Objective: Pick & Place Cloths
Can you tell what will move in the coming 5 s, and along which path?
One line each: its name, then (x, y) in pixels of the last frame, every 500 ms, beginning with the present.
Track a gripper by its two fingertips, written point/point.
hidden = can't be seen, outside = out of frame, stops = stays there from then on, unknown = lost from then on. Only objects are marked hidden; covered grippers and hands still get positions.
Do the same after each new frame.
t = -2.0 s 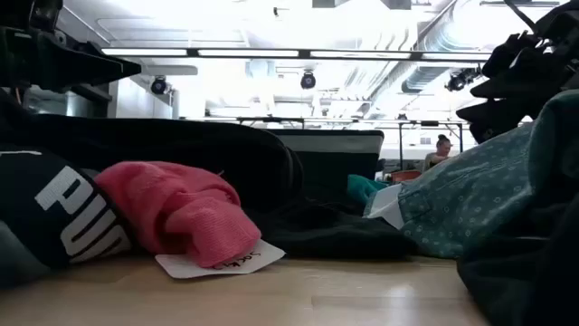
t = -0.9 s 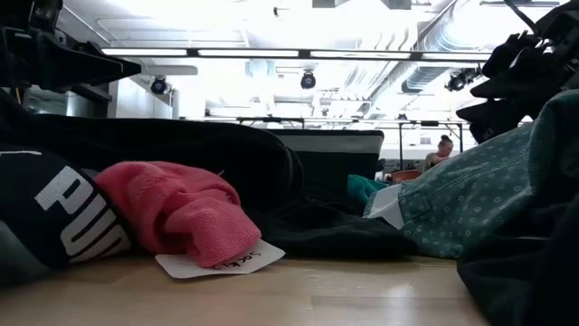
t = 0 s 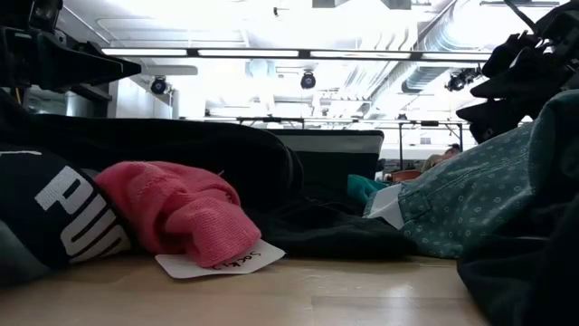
robot's right gripper: (470, 98)/(458, 117) (470, 98)/(458, 117) (470, 98)/(458, 117) (469, 98)/(458, 117) (467, 92)/(455, 111) (467, 53)/(452, 73) (456, 29)/(443, 49) (475, 47)/(464, 64) (573, 58)/(541, 82) (559, 73)/(533, 98) outside/(542, 154)

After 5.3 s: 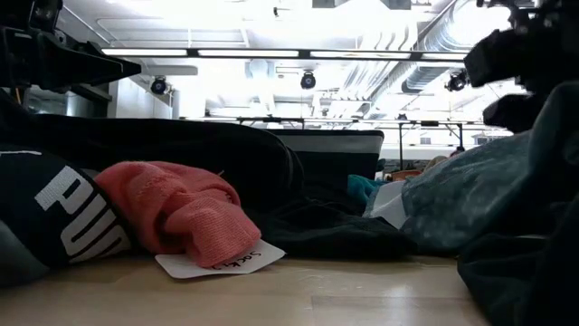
teal patterned garment: (503, 187) (505, 190) (505, 188) (478, 120) (386, 71) (331, 54) (318, 53) (304, 88) (294, 120) (300, 141) hidden
robot's right gripper: outside/(549, 188) outside/(572, 215) outside (475, 49)/(473, 52) outside outside outside (311, 20)/(312, 21) (302, 95)/(304, 96) (312, 119)/(313, 120) (313, 153)/(314, 153)

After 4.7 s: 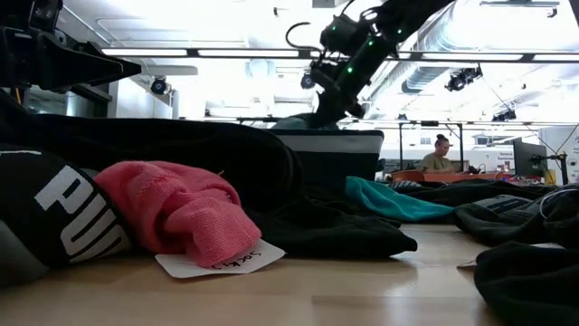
robot's left gripper: (140, 69)/(121, 70) (140, 69)/(121, 70) (140, 69)/(121, 70) (140, 69)/(121, 70) (140, 68)/(121, 71) (139, 65)/(116, 67) (130, 44)/(95, 41) (127, 27)/(90, 17) (143, 53)/(125, 35) (151, 57)/(139, 39) (168, 73)/(149, 62)
robot's right gripper: (313, 131)/(314, 131) (313, 157)/(316, 158) (313, 150)/(323, 154) (331, 101)/(342, 110) (375, 89)/(384, 96) (425, 135)/(439, 139) (464, 145)/(479, 152) (508, 136)/(519, 148) (496, 134)/(508, 144) (493, 140)/(506, 149) (492, 140)/(504, 148)

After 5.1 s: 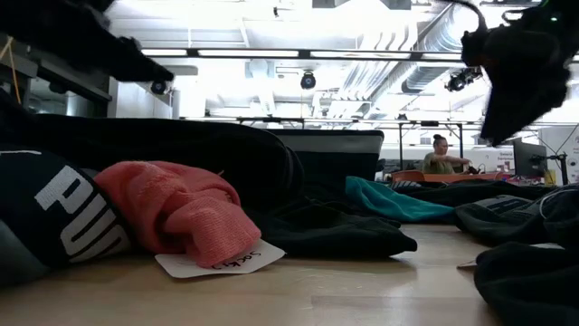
large black garment: (163, 163) (163, 163) (163, 163) (163, 163) (163, 163) (162, 162) (159, 159) (157, 157) (152, 147) (187, 79) (182, 74)
robot's left gripper: (175, 81)/(158, 71) (208, 108)/(194, 95) (212, 119)/(198, 103) (228, 125)/(214, 112) (206, 148)/(191, 136) (191, 178)/(168, 170) (177, 215)/(155, 217) (166, 212)/(164, 212) (186, 113)/(184, 112) (207, 22)/(205, 20) (207, 17)/(206, 14)
robot's right gripper: (478, 135)/(489, 142) (469, 121)/(472, 133) (485, 112)/(468, 130) (476, 93)/(457, 111) (461, 110)/(444, 130) (455, 114)/(442, 135) (455, 118)/(444, 139) stops

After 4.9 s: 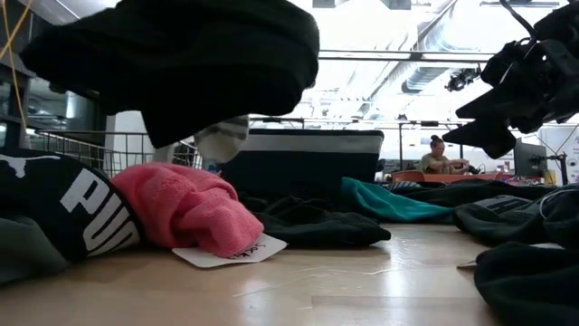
large black garment: (184, 56) (176, 148) (154, 177) (156, 177) (156, 177) (156, 178) (156, 180) (154, 179) (163, 154) (203, 100) (244, 47)
robot's left gripper: (209, 11)/(207, 9) (194, 100)/(192, 98) (171, 171)/(167, 171) (208, 144)/(192, 141) (237, 125)/(201, 117) (236, 171)/(191, 166) (234, 195)/(203, 188) (216, 200)/(213, 199) (222, 119)/(220, 118) (249, 11)/(248, 10) outside

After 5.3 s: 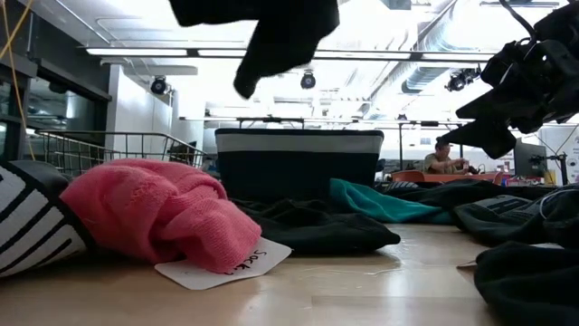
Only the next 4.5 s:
large black garment: (268, 14) (258, 11) (247, 8) (237, 5) (271, 38) (294, 70) (280, 72) (270, 81) (286, 109) (303, 137)
robot's left gripper: outside outside outside outside outside (285, 26)/(285, 26) (265, 21)/(265, 21) (266, 47)/(265, 47) (296, 87)/(296, 87) (313, 126)/(313, 126)

